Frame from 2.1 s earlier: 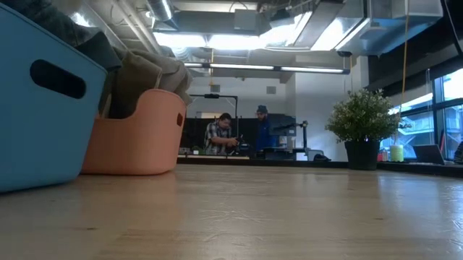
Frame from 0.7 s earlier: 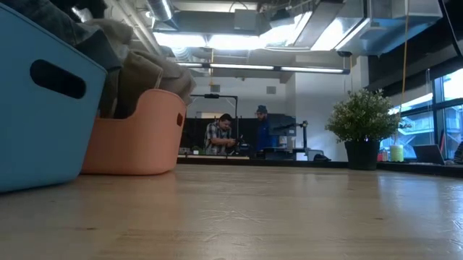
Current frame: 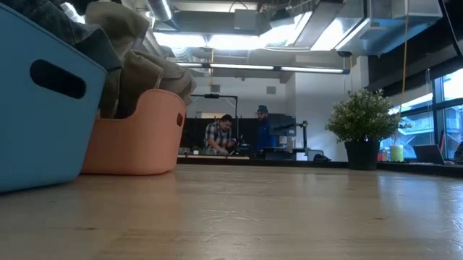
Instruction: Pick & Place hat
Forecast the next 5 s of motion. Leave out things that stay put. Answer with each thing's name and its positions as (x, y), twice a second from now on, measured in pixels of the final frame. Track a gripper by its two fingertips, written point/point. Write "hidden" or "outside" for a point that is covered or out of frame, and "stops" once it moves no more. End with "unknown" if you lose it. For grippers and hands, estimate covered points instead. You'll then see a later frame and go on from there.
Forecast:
tan hat: (115, 33) (106, 27) hidden hidden hidden hidden hidden hidden hidden hidden hidden
robot's left gripper: (128, 30)/(120, 33) (128, 29)/(110, 34) (115, 16)/(101, 15) (80, 7)/outside (27, 43)/(38, 30) (13, 79)/(27, 72) (38, 68)/(48, 62) (19, 88)/(28, 85) (16, 85)/(23, 81) (18, 88)/(26, 84) (44, 78)/(44, 78)

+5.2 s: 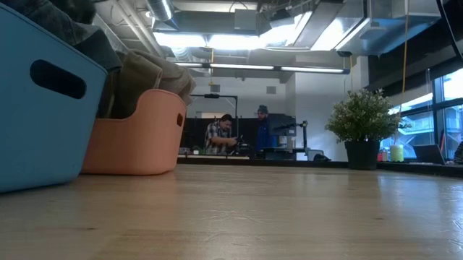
dark camouflage hat: (69, 12) (94, 21) (117, 35) (123, 32) hidden hidden hidden hidden hidden hidden hidden
robot's left gripper: (83, 59)/(83, 59) (127, 74)/(127, 73) (145, 86)/(146, 85) (147, 80)/(152, 74) (159, 29)/(160, 16) outside outside outside (108, 17)/(96, 0) (113, 36)/(102, 21) (120, 43)/(111, 31)
robot's right gripper: outside outside outside outside outside outside outside outside/(322, 6) outside/(333, 18) outside/(336, 4) (363, 1)/(349, 18)

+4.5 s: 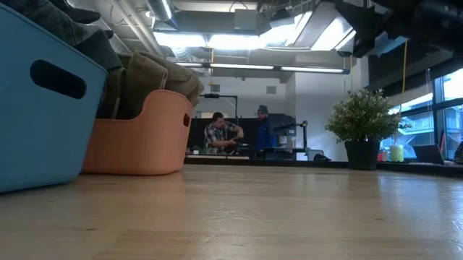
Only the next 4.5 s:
robot's left gripper: (113, 36)/(102, 21) (120, 43)/(111, 31) stops
robot's right gripper: outside/(336, 4) (363, 1)/(349, 18) (358, 29)/(348, 42) (370, 57)/(360, 68) (375, 58)/(364, 68) stops

